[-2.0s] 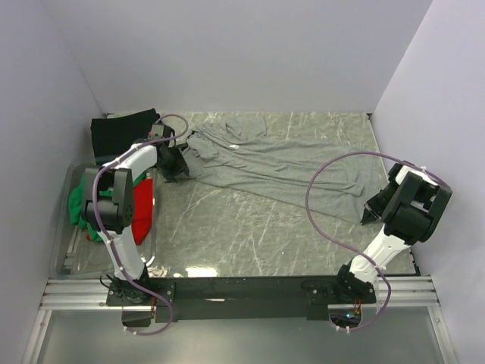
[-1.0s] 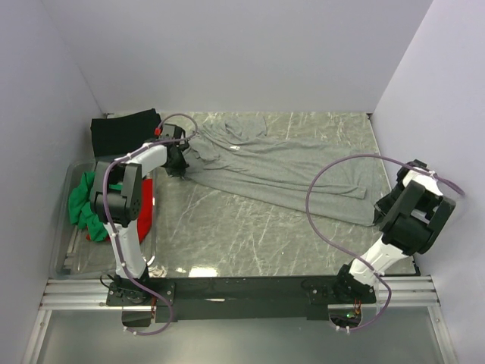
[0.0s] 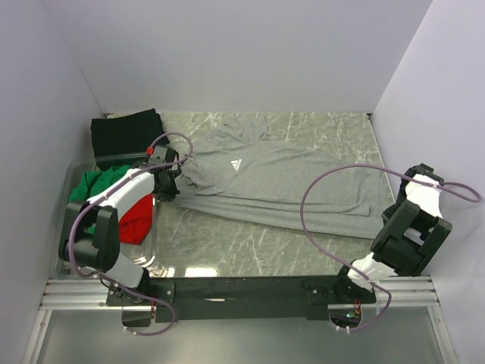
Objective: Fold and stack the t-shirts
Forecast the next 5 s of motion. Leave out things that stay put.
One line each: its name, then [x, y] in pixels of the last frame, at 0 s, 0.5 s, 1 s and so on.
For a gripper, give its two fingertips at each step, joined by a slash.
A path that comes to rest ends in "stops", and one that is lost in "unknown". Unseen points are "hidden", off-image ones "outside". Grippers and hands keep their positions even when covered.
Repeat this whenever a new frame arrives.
robot's left gripper: [170, 200]/[170, 200] [164, 204]/[179, 200] [183, 197]/[195, 193] [197, 200]/[206, 198] [197, 198]/[204, 196] [200, 198]/[201, 197] [204, 190]/[204, 190] [213, 178]/[213, 178] [219, 177]/[219, 177] [225, 179]/[225, 179] [230, 181]/[230, 181]
robot's right gripper: [389, 237]/[389, 237] [388, 234]/[397, 245] [384, 225]/[394, 236] [378, 221]/[388, 231] [378, 220]/[388, 230] [376, 221]/[385, 232] stops

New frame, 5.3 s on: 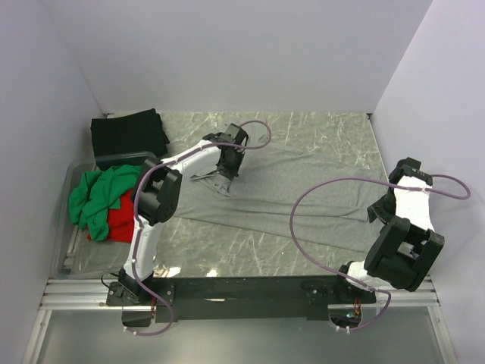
robot's left gripper: [232, 179]/[232, 179] [233, 170]/[245, 173] [178, 163]/[191, 159] [182, 173]/[195, 167] [185, 179]/[197, 173] [189, 179]/[198, 174] [194, 175]/[196, 174] [194, 175]/[198, 172] [194, 171]/[198, 168] [197, 167]/[197, 167] [200, 161]/[200, 161]
robot's right gripper: [373, 223]/[382, 232] [366, 214]/[376, 222] [302, 171]/[312, 176] [230, 164]/[239, 168] [226, 171]/[234, 174] [229, 174]/[233, 175] [231, 176]/[231, 176] [231, 176]/[231, 176] [231, 175]/[231, 175] [233, 175]/[233, 175] [235, 171]/[235, 171]

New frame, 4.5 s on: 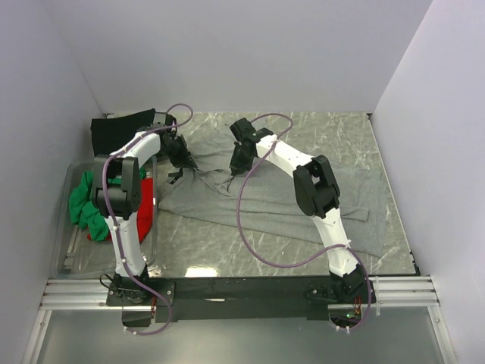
robot's left gripper: [197, 167]/[197, 167] [200, 161]/[200, 161] [200, 160]/[200, 160] [199, 162]/[199, 162] [198, 158]/[202, 155] [190, 158]/[202, 149] [198, 173]/[210, 163] [197, 181]/[209, 172] [194, 183]/[207, 174] [194, 183]/[207, 174] [189, 179]/[204, 171]
robot's right gripper: [233, 174]/[233, 174] [235, 171]/[235, 171] [240, 174]/[240, 174] [242, 168]/[242, 168] [247, 164]/[250, 166] [227, 160]/[231, 161] [224, 177]/[228, 178] [228, 178]/[228, 178] [235, 175]/[235, 175] [236, 173]/[236, 173] [251, 172]/[256, 173]

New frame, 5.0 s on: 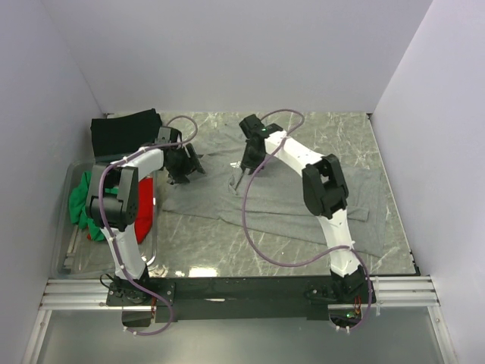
robot's left gripper: [190, 181]/[204, 172] [201, 170]/[216, 163] [200, 196]/[216, 189] [200, 194]/[216, 188] [199, 194]/[215, 187] stops
robot's right gripper: [245, 172]/[250, 173] [326, 189]/[333, 193] [364, 206]/[371, 212] [367, 211]/[373, 217] [365, 213]/[369, 217] [367, 213]/[367, 213] [370, 203]/[370, 203] [370, 196]/[370, 196] [365, 200]/[367, 202] [368, 201]/[371, 205] [365, 208]/[369, 212]

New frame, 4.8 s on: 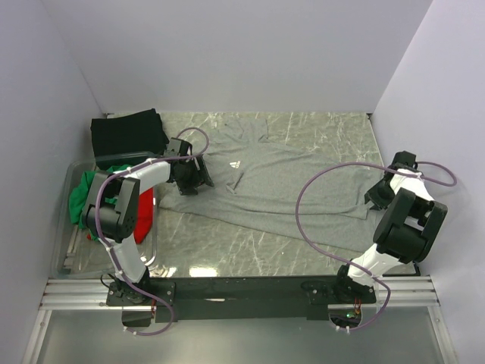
grey t-shirt: [273, 188] [273, 188] [273, 187] [272, 187] [271, 187] [271, 187] [271, 187] [270, 192] [269, 200] [269, 207] [269, 208]
robot's left gripper: [196, 193]/[212, 185] [196, 193]/[212, 186] [196, 193]/[212, 186] [195, 193]/[211, 185] [191, 192]/[208, 185] [193, 177]/[209, 171] [194, 186]/[210, 179] [188, 199]/[204, 193] [187, 217]/[204, 211] [192, 227]/[210, 222] [194, 200]/[214, 195]
robot's right gripper: [367, 204]/[371, 208] [367, 210]/[367, 210] [370, 198]/[370, 198] [366, 198]/[366, 198] [370, 186]/[373, 189] [348, 199]/[352, 203] [329, 210]/[332, 214] [332, 212]/[334, 216] [338, 217]/[341, 220] [345, 226]/[348, 230] [344, 218]/[348, 222]

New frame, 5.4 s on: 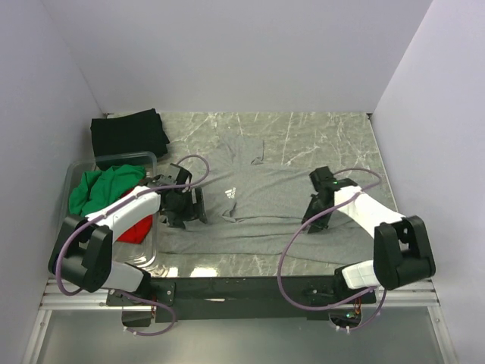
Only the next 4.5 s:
robot's left gripper: [186, 227]/[206, 222] [180, 237]/[201, 231] [176, 238]/[198, 232] [176, 238]/[198, 232] [188, 188]/[211, 184] [211, 144]/[229, 140] [217, 137]/[229, 135] [219, 134]/[231, 132] [223, 134]/[233, 131] [227, 136]/[231, 135]
robot's right gripper: [304, 229]/[308, 231] [289, 240]/[293, 242] [291, 246]/[295, 248] [293, 254]/[298, 256] [295, 219]/[305, 223] [344, 195]/[352, 201] [350, 179]/[355, 184] [343, 182]/[347, 187] [340, 184]/[344, 188] [339, 185]/[343, 189]

